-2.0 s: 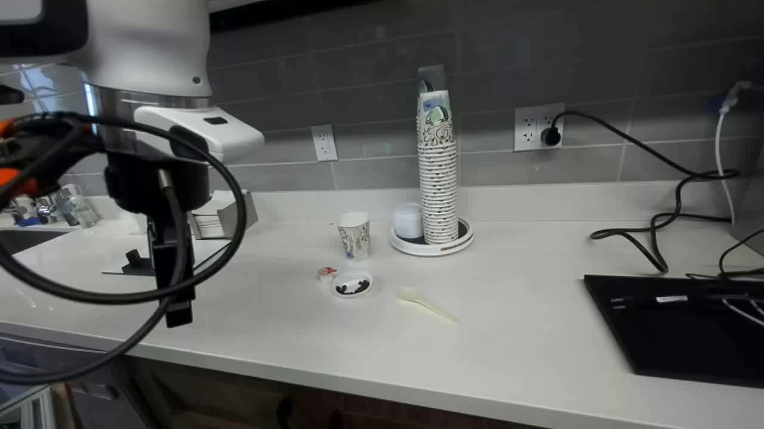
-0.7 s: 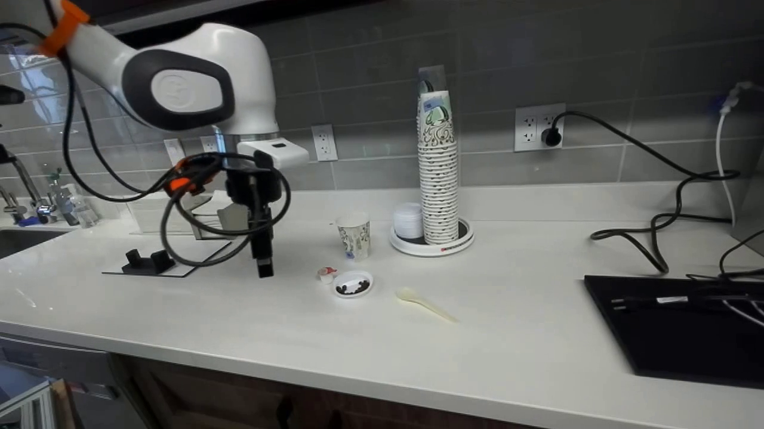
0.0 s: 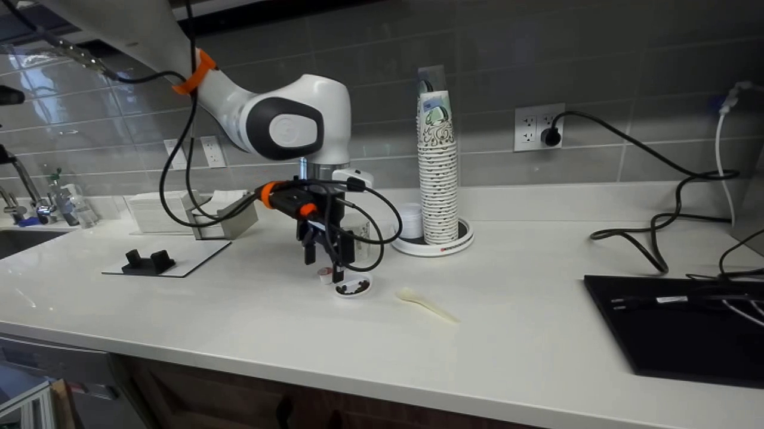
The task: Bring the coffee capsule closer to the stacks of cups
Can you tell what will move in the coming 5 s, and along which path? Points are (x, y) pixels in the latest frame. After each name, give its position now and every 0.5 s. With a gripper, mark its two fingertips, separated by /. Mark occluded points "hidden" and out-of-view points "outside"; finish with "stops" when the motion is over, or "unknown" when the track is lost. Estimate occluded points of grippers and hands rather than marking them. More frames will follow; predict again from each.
gripper: (338, 281)/(312, 265) (336, 276)/(309, 259) (334, 267)/(300, 251) (328, 272)/(295, 262) (331, 272)/(305, 264) (339, 267)/(314, 259) (340, 271)/(318, 263) (340, 274)/(320, 266) (334, 272)/(321, 267) (330, 272)/(326, 271) (327, 270)/(327, 270)

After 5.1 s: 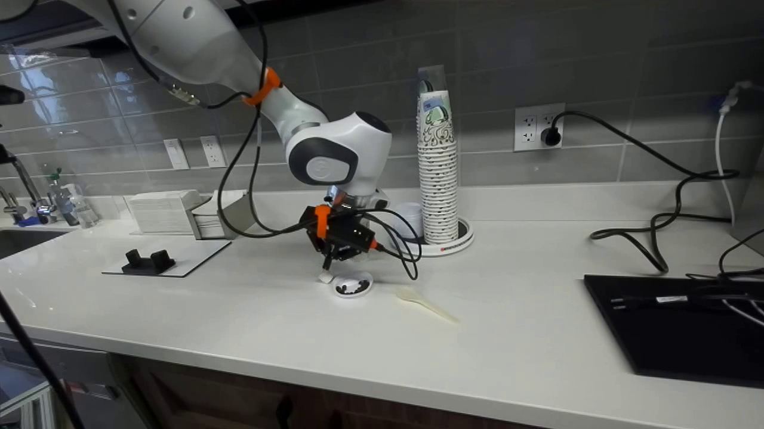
small white coffee capsule with red lid: (326, 276) hidden hidden hidden hidden hidden hidden hidden (495, 265) (518, 278) (508, 288)
gripper: (327, 269)/(327, 269) (312, 254)/(311, 253) (327, 242)/(326, 241) (354, 222)/(354, 221) (389, 225)/(389, 225) (429, 243)/(429, 242) (431, 238)/(431, 238) (455, 244)/(455, 244) (499, 257)/(499, 257) (518, 275)/(518, 273) (505, 286)/(511, 261)

